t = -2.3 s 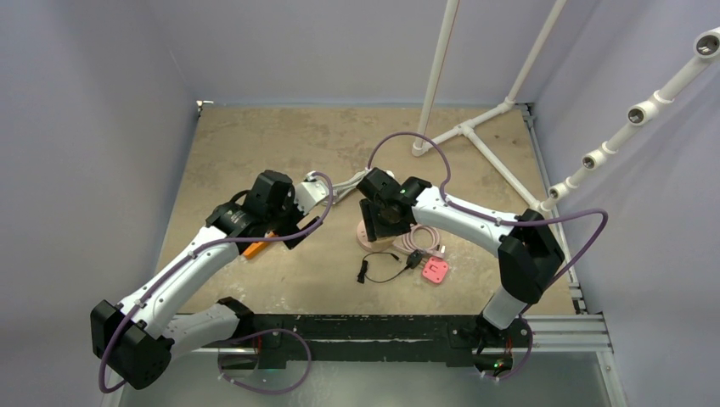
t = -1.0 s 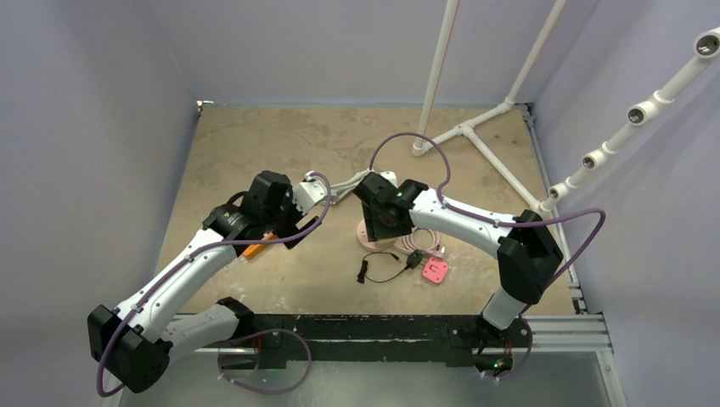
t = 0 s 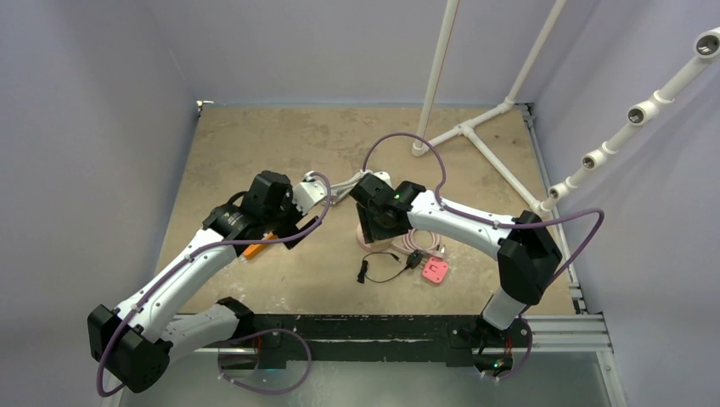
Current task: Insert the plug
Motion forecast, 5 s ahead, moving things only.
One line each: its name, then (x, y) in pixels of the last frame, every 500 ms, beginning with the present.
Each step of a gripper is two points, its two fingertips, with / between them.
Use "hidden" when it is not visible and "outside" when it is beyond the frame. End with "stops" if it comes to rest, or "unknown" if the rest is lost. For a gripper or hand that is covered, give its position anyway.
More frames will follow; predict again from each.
tan cube plug: (380, 236) (380, 236) (380, 236) (380, 236) (380, 236) (380, 236) (379, 236) (378, 236) (379, 235) (375, 229) (370, 222)

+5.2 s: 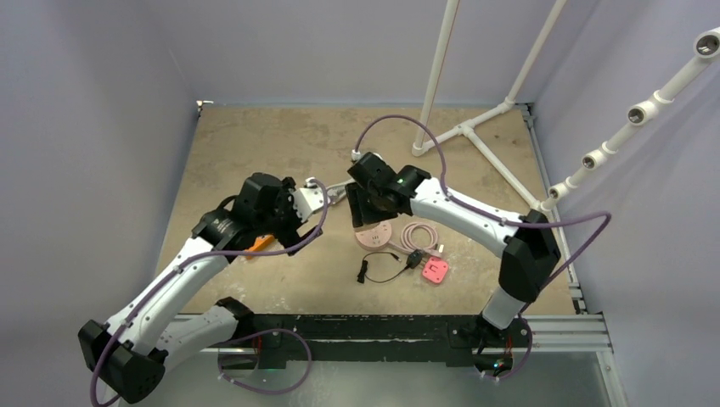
tan cube plug: (368, 219) (347, 211) (326, 205) (319, 199) (319, 193) (321, 189) hidden hidden hidden hidden hidden
robot's left gripper: (293, 207)/(311, 237) (311, 196)/(324, 235) (317, 193)/(326, 228) (320, 193)/(327, 214) (318, 188)/(328, 209) (322, 187)/(331, 207) (321, 184)/(335, 221) (319, 200)/(331, 234) (317, 211)/(328, 245) stops
robot's right gripper: (355, 223)/(374, 218) (328, 205)/(343, 199) (315, 213)/(328, 205) (314, 209)/(331, 203) (313, 200)/(328, 197) (310, 199)/(326, 196) (324, 206)/(341, 204) (363, 227)/(383, 225) (368, 231)/(389, 229) stops

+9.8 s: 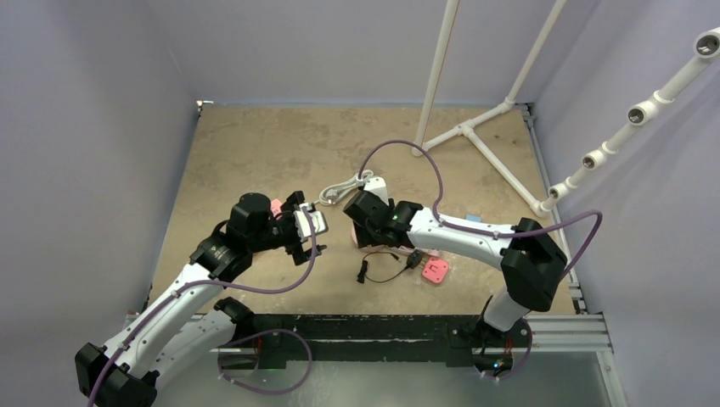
robot's left gripper: (315, 212)/(327, 245) (315, 212)/(327, 245) (315, 212)/(326, 245) (315, 212)/(326, 245) (315, 212)/(326, 245) (315, 212)/(326, 245) (315, 212)/(326, 244) (315, 212)/(326, 244) (329, 211)/(336, 246) (325, 209)/(333, 246) (335, 221)/(334, 251)
robot's right gripper: (364, 237)/(383, 232) (362, 240)/(381, 234) (366, 238)/(385, 233) (365, 237)/(384, 232) (366, 237)/(385, 231) (365, 236)/(384, 231) (364, 235)/(384, 230) (365, 234)/(384, 231) (367, 227)/(386, 222) (351, 236)/(361, 225) (368, 226)/(386, 222)

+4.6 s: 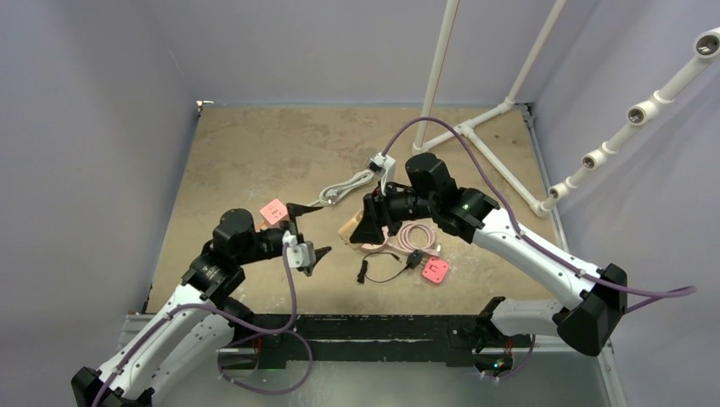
round pink power socket: (369, 233) (369, 233) (373, 232) (377, 230) (375, 228) (373, 228) (373, 235) (375, 245) stops
robot's left gripper: (325, 210)/(332, 246) (339, 227)/(335, 252) (366, 213)/(352, 241) (372, 230)/(358, 242) (346, 270)/(339, 275) (350, 261)/(344, 268) (339, 254)/(332, 267) (334, 256)/(328, 269) (335, 256)/(329, 271) (365, 249)/(354, 271) (384, 259)/(370, 275)
robot's right gripper: (351, 237)/(361, 226) (380, 234)/(399, 232) (390, 249)/(410, 249) (395, 238)/(415, 238) (388, 225)/(408, 223) (385, 191)/(405, 191) (371, 207)/(389, 204) (351, 233)/(369, 227) (366, 210)/(384, 201) (396, 228)/(415, 229) (410, 225)/(430, 229)

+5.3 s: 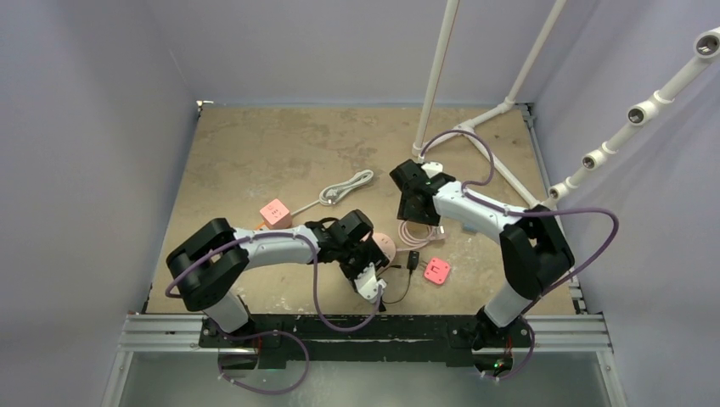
round pink power socket: (378, 250) (363, 253) (350, 251) (348, 251) (348, 251) (348, 251) (348, 251) (348, 251) (342, 254) (332, 259) (326, 262)
coiled pink cable: (419, 233) (386, 229) (382, 229) (381, 229) (381, 229) (381, 229) (381, 229) (381, 229) (378, 231) (371, 234) (368, 236)
robot's left gripper: (381, 259)/(368, 273) (356, 267)/(345, 281) (338, 261)/(327, 279) (317, 230)/(316, 254) (313, 233)/(315, 257) (312, 229)/(316, 253) (314, 229)/(317, 252) (315, 228)/(318, 251) (315, 229)/(318, 252) (311, 229)/(314, 252) (296, 225)/(304, 247)
robot's right gripper: (407, 218)/(426, 222) (371, 223)/(390, 224) (369, 212)/(388, 209) (362, 216)/(376, 202) (352, 250)/(360, 233) (352, 256)/(360, 239) (343, 242)/(355, 228) (360, 236)/(378, 231) (365, 244)/(383, 239) (345, 253)/(363, 247) (335, 247)/(349, 234)

